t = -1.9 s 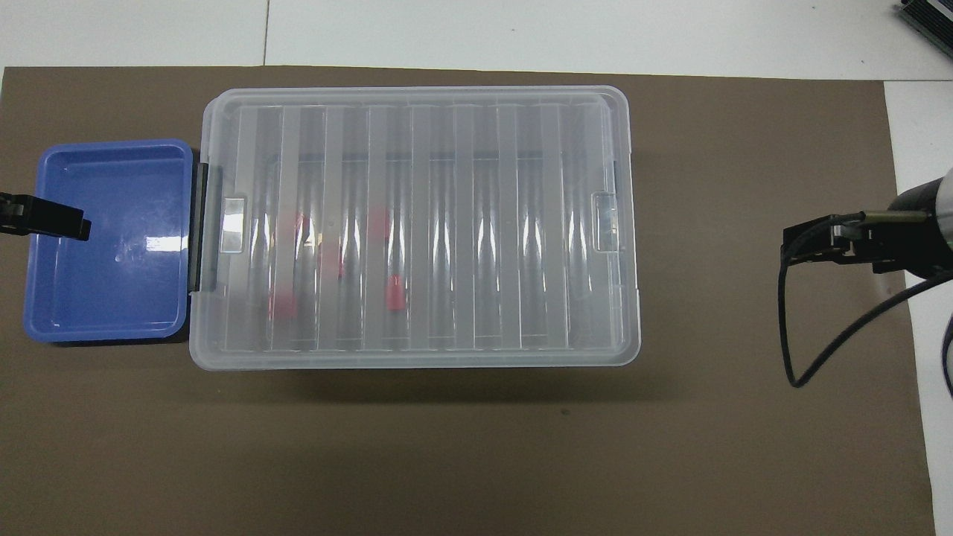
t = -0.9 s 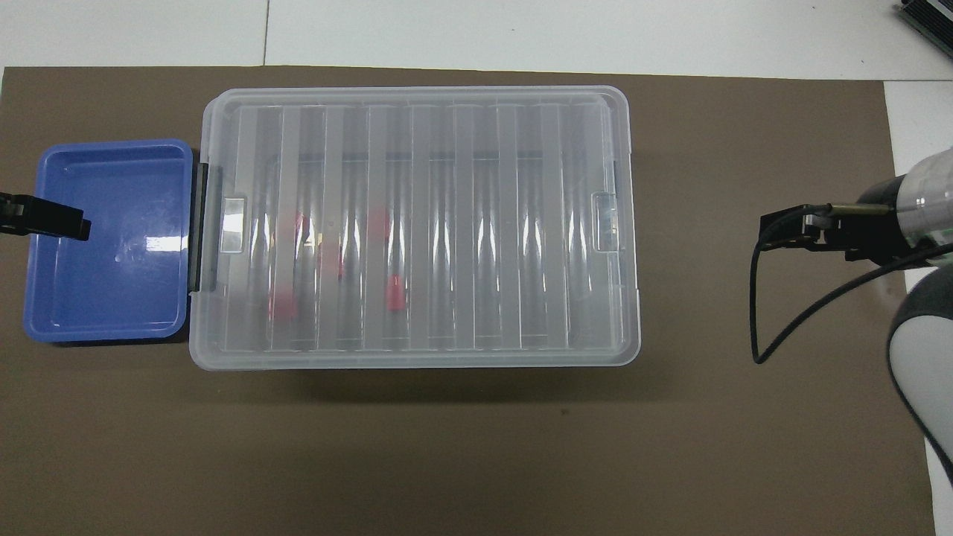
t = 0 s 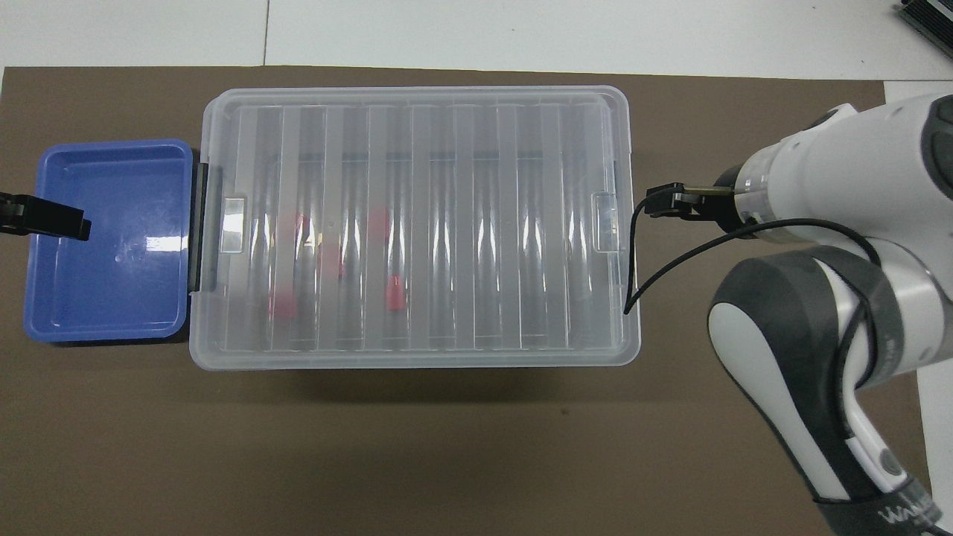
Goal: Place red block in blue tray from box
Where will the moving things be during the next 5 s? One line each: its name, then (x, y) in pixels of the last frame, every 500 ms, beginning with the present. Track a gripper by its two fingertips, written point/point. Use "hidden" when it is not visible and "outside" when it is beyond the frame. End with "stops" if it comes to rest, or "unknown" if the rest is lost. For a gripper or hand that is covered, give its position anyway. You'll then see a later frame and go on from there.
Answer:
clear ribbed plastic lid: (417, 226) (417, 226) (417, 226) (454, 226) (500, 226) (544, 226) (573, 226) (583, 226) stops
robot's left gripper: (77, 228)/outside (77, 228)/outside (79, 230)/outside (90, 233)/(5, 223) (90, 233)/(5, 223) (129, 202)/(50, 213) (218, 209)/(145, 231) (315, 221)/(253, 238) (333, 234)/(277, 248) (366, 251)/(315, 265) (360, 254)/(309, 262)
robot's right gripper: (724, 217)/(657, 209) (674, 219)/(612, 213) (678, 234)/(617, 230) (703, 236)/(641, 235) (770, 228)/(709, 238) (821, 224)/(761, 239) (842, 226)/(783, 241) (854, 226)/(795, 243) (862, 222)/(796, 234) (863, 223)/(787, 218) (867, 212)/(790, 201)

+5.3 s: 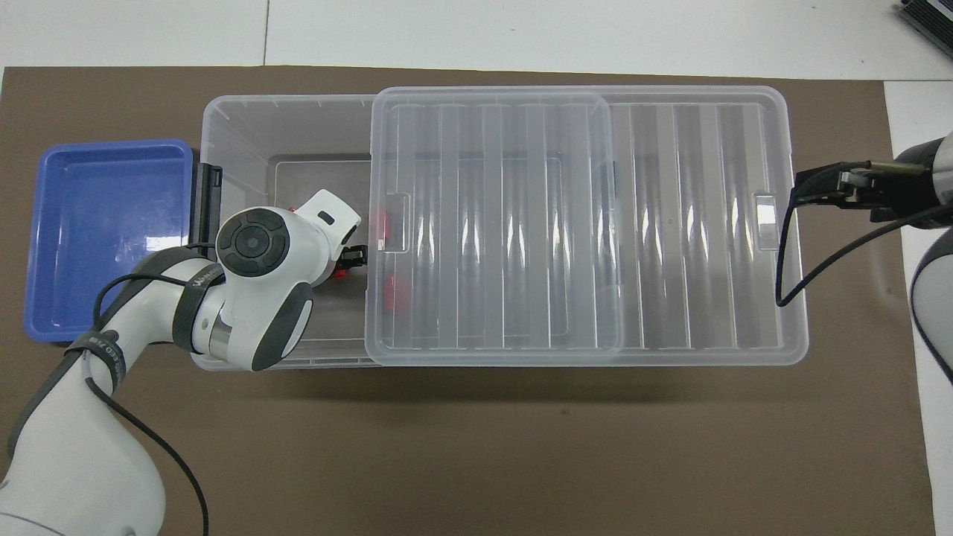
clear ribbed plastic lid: (584, 226) (584, 226) (584, 226) (584, 226) (584, 226) (584, 226) (584, 226) (584, 226) (579, 226) (543, 226) (489, 226)
red block: (332, 262) (332, 262) (309, 254) (203, 240) (39, 228) (80, 236) (121, 244) (132, 246) stops
robot's left gripper: (356, 256)/(305, 263) (344, 258)/(320, 261) (321, 252)/(300, 255) (223, 240)/(196, 242) (30, 232)/(2, 231) (88, 238)/(65, 237) (129, 245)/(108, 245) (138, 246)/(118, 246) (142, 246)/(123, 246) (147, 247)/(117, 247) (144, 243)/(91, 242)
robot's right gripper: (872, 212)/(796, 199) (872, 212)/(796, 199) (878, 212)/(802, 198) (878, 212)/(802, 199) (874, 233)/(797, 220) (890, 246)/(810, 234) (883, 218)/(848, 211) (838, 212)/(837, 212) (808, 214)/(808, 213) (762, 217)/(761, 217) (707, 226)/(707, 226)

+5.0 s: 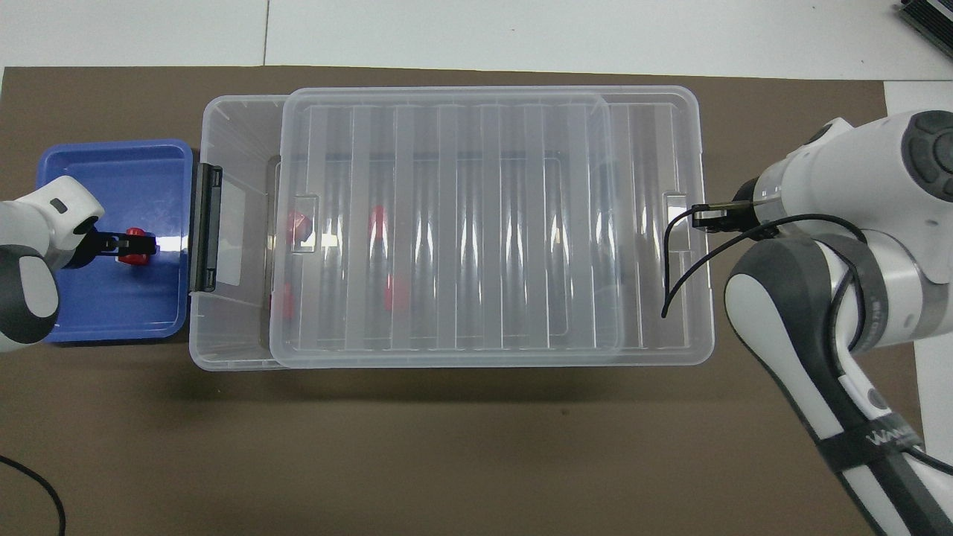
clear ribbed plastic lid: (491, 226) (457, 226) (435, 226) (418, 226) stops
robot's left gripper: (148, 244)/(96, 244) (69, 232)/outside (82, 236)/(6, 225) (121, 223)/(45, 205) (116, 222)/(38, 203) (106, 248)/(26, 227) (134, 255)/(51, 244) (115, 250)/(29, 243) (110, 254)/(24, 247) stops
robot's right gripper: (711, 225)/(710, 225) (676, 242)/(675, 242) (657, 250)/(657, 250) (644, 254)/(644, 254) (655, 253)/(655, 253) (768, 256)/(729, 257) (886, 246)/(803, 241) (895, 230)/(808, 226) (892, 230)/(806, 226) (891, 234)/(805, 230) (897, 244)/(812, 238)

